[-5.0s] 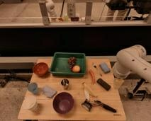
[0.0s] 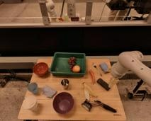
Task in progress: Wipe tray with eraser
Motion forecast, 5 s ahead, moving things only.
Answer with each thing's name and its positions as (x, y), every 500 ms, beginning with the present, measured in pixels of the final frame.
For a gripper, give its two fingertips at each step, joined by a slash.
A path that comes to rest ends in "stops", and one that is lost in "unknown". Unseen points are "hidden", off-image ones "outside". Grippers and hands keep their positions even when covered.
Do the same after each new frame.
robot's right gripper: (110, 86)/(107, 70) (111, 86)/(108, 71) (111, 86)/(108, 71) (111, 87)/(107, 72) (110, 88)/(106, 74) (109, 89)/(105, 75) (108, 90)/(105, 76) (107, 91)/(104, 77) (106, 90)/(103, 78) (104, 85)/(104, 82) (105, 83)/(105, 82)

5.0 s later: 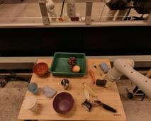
black eraser: (103, 83) (100, 80) (97, 78) (94, 76) (91, 74) (88, 72) (85, 70) (82, 68) (79, 66) (75, 63) (66, 64)
robot's right gripper: (105, 83)/(105, 82) (103, 81)/(103, 80) (99, 77)/(99, 76) (94, 73)/(94, 73) (90, 70)/(89, 69) (87, 68)/(86, 67) (83, 65)/(82, 65) (81, 65)/(81, 64) (80, 63)/(80, 63) (80, 62)/(79, 62) (69, 62)/(69, 61)

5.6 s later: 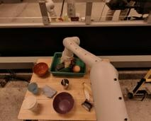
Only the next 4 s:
black eraser: (61, 66) (62, 66) (62, 67) (63, 67) (63, 67) stops
robot's right gripper: (64, 65)/(64, 64) (63, 66)/(63, 65) (65, 66)/(65, 65) (66, 66)/(66, 65) (67, 66)/(67, 66) stops

